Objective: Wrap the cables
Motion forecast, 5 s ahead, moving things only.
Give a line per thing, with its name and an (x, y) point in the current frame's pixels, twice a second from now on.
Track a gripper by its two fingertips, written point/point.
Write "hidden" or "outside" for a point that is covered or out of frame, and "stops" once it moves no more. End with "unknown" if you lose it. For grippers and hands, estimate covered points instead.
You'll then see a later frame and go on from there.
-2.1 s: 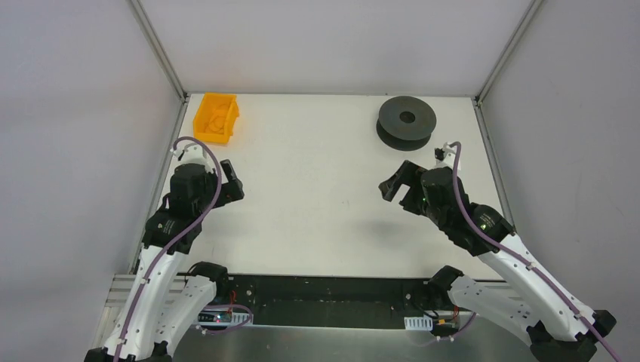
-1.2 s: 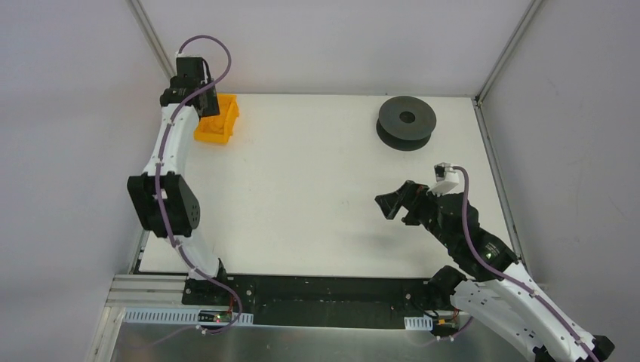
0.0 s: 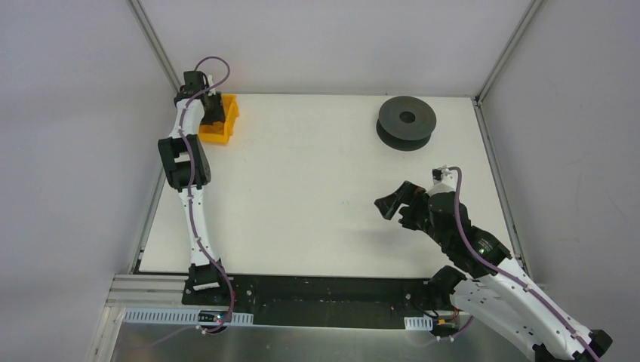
thin red cable: (216, 122) (215, 115) (213, 104) (232, 84) (264, 110) (292, 189) (291, 207) stops
dark grey spool: (406, 123) (406, 123) (406, 123) (406, 123) (406, 123) (406, 123) (406, 123) (406, 123) (397, 128) (371, 142) (345, 156)
robot's left gripper: (214, 121)/(224, 119) (221, 120)/(221, 120) (210, 89)/(211, 89) (210, 66)/(210, 66) (254, 81)/(254, 81) (286, 172)/(293, 171) (252, 169)/(279, 172) (253, 171)/(280, 175) (254, 172)/(281, 175) (254, 173)/(281, 176) (239, 167)/(269, 169)
robot's right gripper: (376, 201)/(400, 209) (378, 201)/(401, 209) (379, 201)/(402, 209) (392, 199)/(416, 210) (397, 200)/(419, 211) (394, 204)/(413, 214) (390, 168)/(415, 181) (418, 132)/(431, 149) (418, 121)/(419, 125) (377, 136)/(377, 136) (351, 163)/(353, 169)

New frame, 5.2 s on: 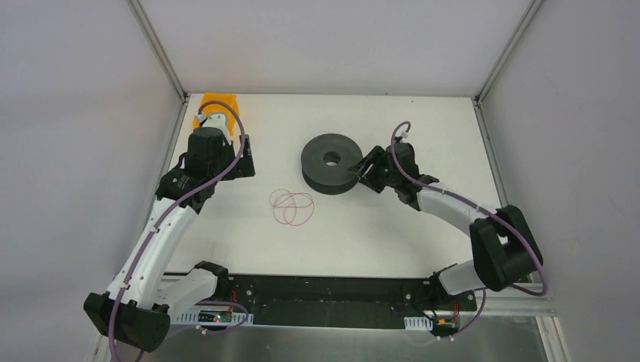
thin red cable: (291, 207) (291, 207) (291, 207) (299, 208) (362, 223) (328, 228) (366, 210) (378, 216) (376, 222) (354, 224) (342, 225)
robot's left gripper: (220, 164)/(252, 162) (196, 168)/(229, 159) (197, 167)/(228, 159) (218, 164)/(247, 160) (296, 164)/(305, 176) (338, 209)/(339, 227) (346, 226)/(346, 227) (333, 203)/(344, 217) (348, 186)/(354, 209) (346, 200)/(352, 218) (323, 190)/(332, 216)
robot's right gripper: (349, 170)/(359, 179) (286, 195)/(298, 194) (269, 195)/(279, 195) (305, 185)/(305, 185) (343, 187)/(343, 187) (346, 182)/(346, 182) (389, 155)/(389, 155) (400, 156)/(400, 156) (346, 187)/(346, 187) (331, 187)/(331, 187) (333, 187)/(333, 187)

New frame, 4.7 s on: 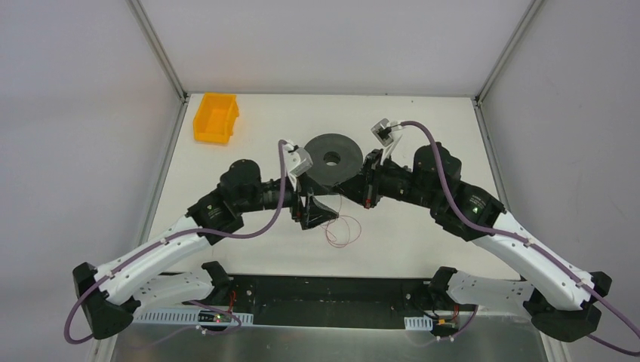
thin red cable: (342, 225) (341, 223) (339, 217) (340, 217) (340, 217) (343, 229) (345, 240) (342, 240) (339, 232) (336, 224) (346, 214)
robot's left gripper: (331, 191)/(339, 213) (330, 196)/(337, 218) (336, 194)/(337, 195) (332, 178)/(332, 178) (316, 180)/(328, 186) (288, 176)/(299, 202) (324, 208)/(325, 219) (321, 211)/(321, 211) (313, 190)/(313, 191) (308, 179)/(308, 179) (290, 159)/(305, 178)
robot's right gripper: (333, 187)/(333, 187) (330, 188)/(330, 188) (329, 189)/(341, 179) (326, 193)/(333, 183) (338, 188)/(338, 188) (336, 216)/(336, 216) (334, 226)/(334, 226) (328, 214)/(329, 213) (324, 215)/(328, 210) (327, 201)/(327, 201) (360, 185)/(360, 185)

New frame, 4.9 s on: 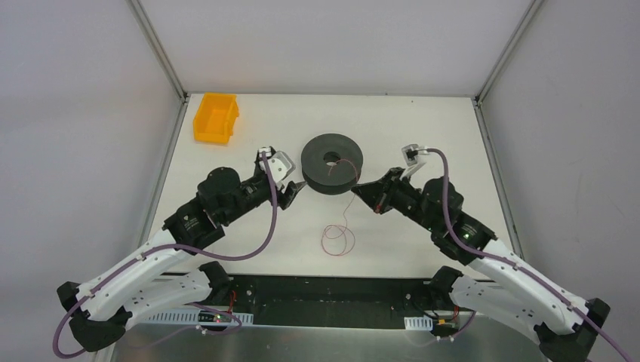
thin red cable: (340, 215) (382, 212) (405, 217) (419, 220) (410, 224) (395, 223) (375, 197) (358, 178) (342, 170) (327, 173) (314, 182)
dark grey spool: (332, 163) (332, 162) (333, 161) (330, 149) (328, 164) (317, 197) (305, 207) stops
robot's left gripper: (291, 161)/(306, 179) (311, 162)/(319, 183) (320, 172)/(324, 192) (319, 160)/(320, 161) (311, 162)/(312, 162) (292, 190)/(293, 190) (286, 200)/(286, 201) (289, 200)/(290, 200) (291, 196)/(292, 198) (285, 187)/(294, 194) (272, 175)/(288, 184)
robot's right gripper: (352, 187)/(352, 187) (408, 191)/(408, 191) (440, 200)/(440, 200) (434, 201)/(434, 201) (418, 201)/(418, 201) (378, 192)/(378, 192) (367, 159)/(367, 159) (347, 144)/(347, 144) (330, 169)/(330, 169) (318, 180)/(318, 180) (317, 189)/(317, 189)

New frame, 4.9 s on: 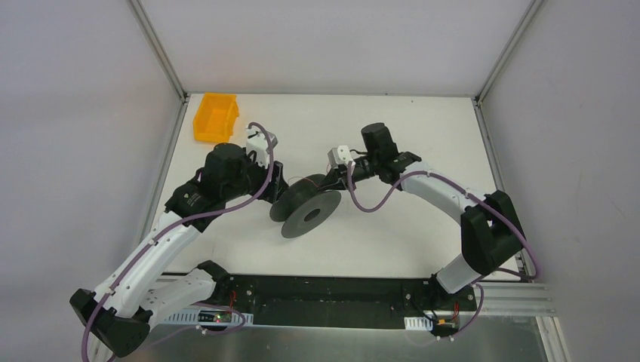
thin red cable: (315, 181) (310, 188) (310, 188) (310, 188) (310, 189) (309, 190) (305, 191) (301, 186) (288, 182) (278, 175) (274, 164)
dark grey spool: (305, 206) (304, 206) (304, 206) (304, 206) (304, 206) (303, 206) (300, 207) (284, 196) (278, 183) (280, 175) (279, 165)
robot's left gripper: (272, 176)/(289, 184) (276, 177)/(293, 189) (282, 180)/(296, 193) (287, 184)/(295, 193) (288, 185)/(297, 194) (293, 189)/(293, 190) (291, 191)/(291, 191) (263, 183)/(263, 183) (260, 165)/(260, 166) (259, 160)/(260, 161) (257, 152)/(257, 152)
robot's right gripper: (316, 188)/(316, 188) (317, 190)/(317, 190) (317, 189)/(317, 189) (315, 189)/(315, 189) (315, 191)/(315, 191) (315, 191)/(315, 191) (318, 188)/(316, 181) (333, 172)/(339, 162) (323, 187)/(330, 177) (299, 199)/(304, 188) (292, 183)/(298, 177)

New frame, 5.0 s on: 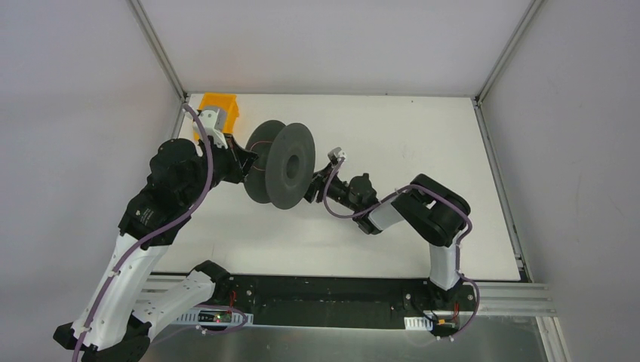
thin red cable: (274, 164) (278, 160) (283, 166) (279, 170) (276, 174) (279, 172) (283, 211) (282, 194) (284, 191) (290, 197) (293, 197)
dark grey spool: (279, 165) (273, 156) (270, 152) (270, 151) (270, 151) (267, 139) (264, 150) (272, 190) (280, 197) (283, 201) (286, 197)
robot's left gripper: (257, 152)/(258, 152) (250, 145)/(251, 145) (245, 143)/(246, 143) (246, 142)/(247, 142) (245, 140)/(246, 140) (242, 128)/(243, 128) (248, 136)/(248, 136) (264, 171)/(264, 171) (272, 178)/(272, 179) stops
robot's right gripper: (292, 183)/(298, 177) (309, 175)/(316, 174) (327, 168)/(336, 170) (296, 186)/(302, 181) (288, 185)/(292, 181) (296, 198)/(296, 198) (288, 225)/(288, 225) (296, 186)/(296, 186) (314, 162)/(314, 162) (320, 185)/(320, 185) (318, 195)/(320, 194)

